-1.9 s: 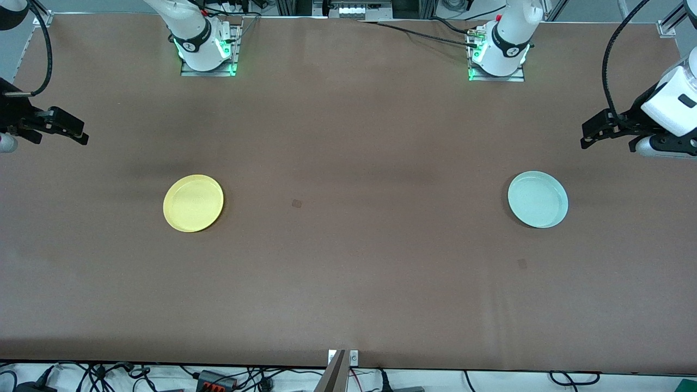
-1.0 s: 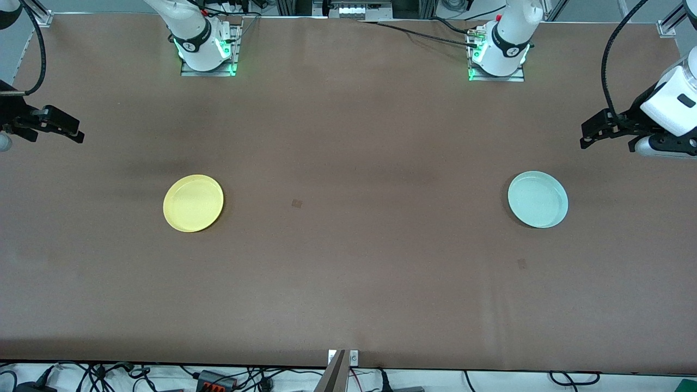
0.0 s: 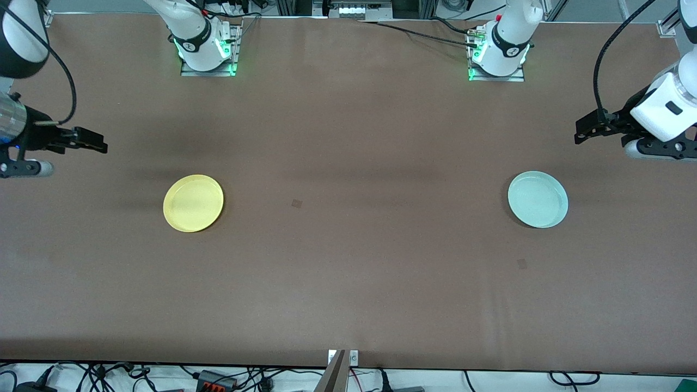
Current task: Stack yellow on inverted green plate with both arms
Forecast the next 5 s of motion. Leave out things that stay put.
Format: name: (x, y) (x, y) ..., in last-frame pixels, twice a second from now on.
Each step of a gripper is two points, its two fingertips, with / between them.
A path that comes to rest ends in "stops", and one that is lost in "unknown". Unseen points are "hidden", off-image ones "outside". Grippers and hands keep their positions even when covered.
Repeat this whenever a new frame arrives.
yellow plate: (194, 203) (194, 203) (194, 203) (194, 203) (194, 203) (193, 203) (195, 204) (205, 206) (241, 202) (259, 200) (279, 201)
pale green plate: (538, 199) (538, 199) (538, 199) (538, 199) (538, 199) (538, 199) (539, 205) (540, 220) (505, 216) (466, 210) (434, 202)
robot's left gripper: (577, 140)/(621, 143) (576, 151)/(619, 154) (590, 181)/(628, 181) (583, 205)/(615, 208) (568, 204)/(595, 212) (556, 203)/(571, 210) (563, 210)/(564, 210) (571, 233)/(572, 233) (544, 225)/(546, 225) (500, 207)/(501, 207) (454, 191)/(455, 191)
robot's right gripper: (63, 149)/(102, 148) (95, 170)/(129, 170) (122, 188)/(151, 189) (141, 192)/(167, 193) (152, 196)/(171, 198) (162, 196)/(168, 197) (165, 197)/(165, 197) (172, 203)/(172, 202) (206, 197)/(207, 197) (226, 194)/(227, 194) (248, 192)/(249, 192)

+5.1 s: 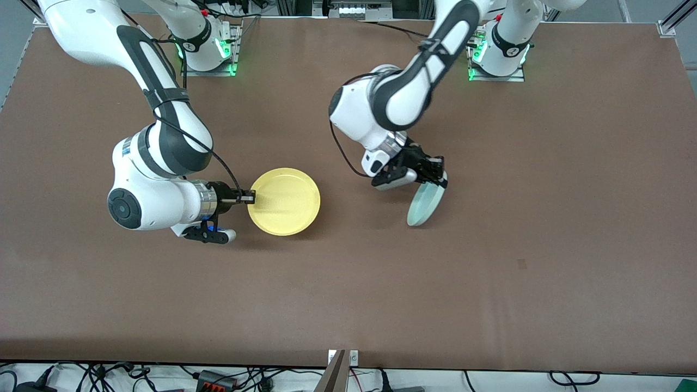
yellow plate: (284, 201) (280, 205) (281, 206) (281, 206) (280, 207) (280, 207) (279, 207) (281, 206) (305, 199) (342, 194) (371, 194)
pale green plate: (427, 200) (417, 189) (398, 188) (381, 193) (375, 195) (378, 196) (383, 198) (388, 199) stops
robot's left gripper: (446, 186)/(447, 186) (428, 172)/(429, 171) (394, 175)/(403, 172) (360, 182)/(388, 174) (357, 183)/(385, 173) (353, 186)/(380, 178) (359, 191)/(387, 185) (357, 184)/(386, 188) (366, 187)/(397, 191) (455, 211)/(490, 207) (512, 190)/(553, 187)
robot's right gripper: (250, 193)/(251, 193) (247, 196)/(248, 196) (248, 196)/(249, 196) (248, 197)/(248, 197) (247, 197)/(248, 197) (246, 198)/(247, 198) (246, 198)/(247, 198) (246, 198)/(247, 198) (271, 191)/(272, 191) (309, 188)/(310, 188) (343, 185)/(344, 185)

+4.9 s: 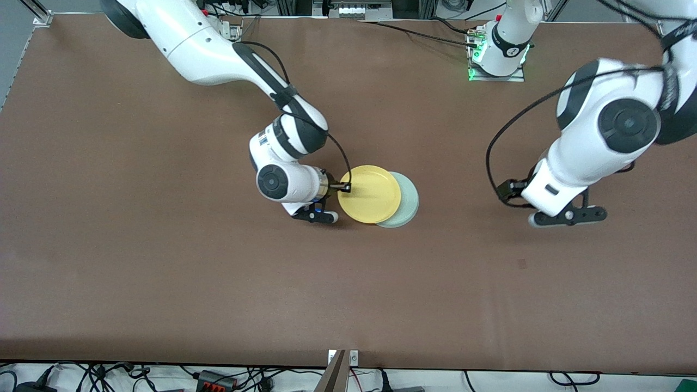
yellow plate: (369, 194) (377, 193) (385, 192) (391, 192) stops
robot's left gripper: (505, 198)/(544, 194) (548, 165)/(593, 166) (568, 156)/(612, 161) (577, 147)/(623, 152) (572, 146)/(617, 152) (570, 144)/(615, 151) (572, 145)/(617, 152) (572, 145)/(617, 151) (570, 144)/(616, 151) stops
robot's right gripper: (338, 186)/(339, 186) (353, 186)/(354, 186) (361, 181)/(362, 182) (362, 179)/(364, 180) (349, 185)/(370, 191) (277, 204)/(308, 213) (217, 221)/(250, 230) (129, 220)/(165, 232) (45, 201)/(84, 211) (8, 180)/(53, 185) (13, 164)/(58, 168)

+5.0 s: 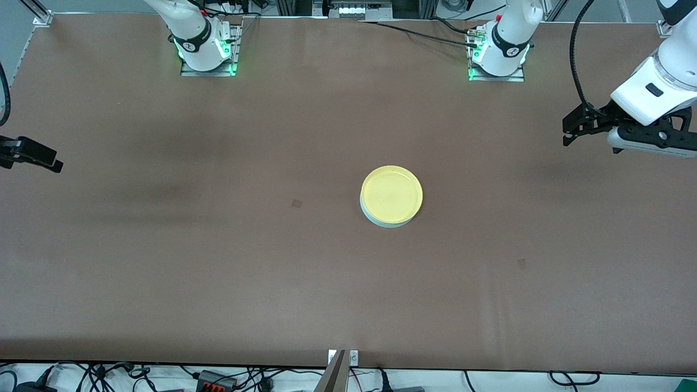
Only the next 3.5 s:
robot's right gripper: (12, 165)/(58, 169) (36, 149)/(78, 152) (40, 144)/(82, 147) (38, 144)/(80, 147) (40, 146)/(83, 148) stops

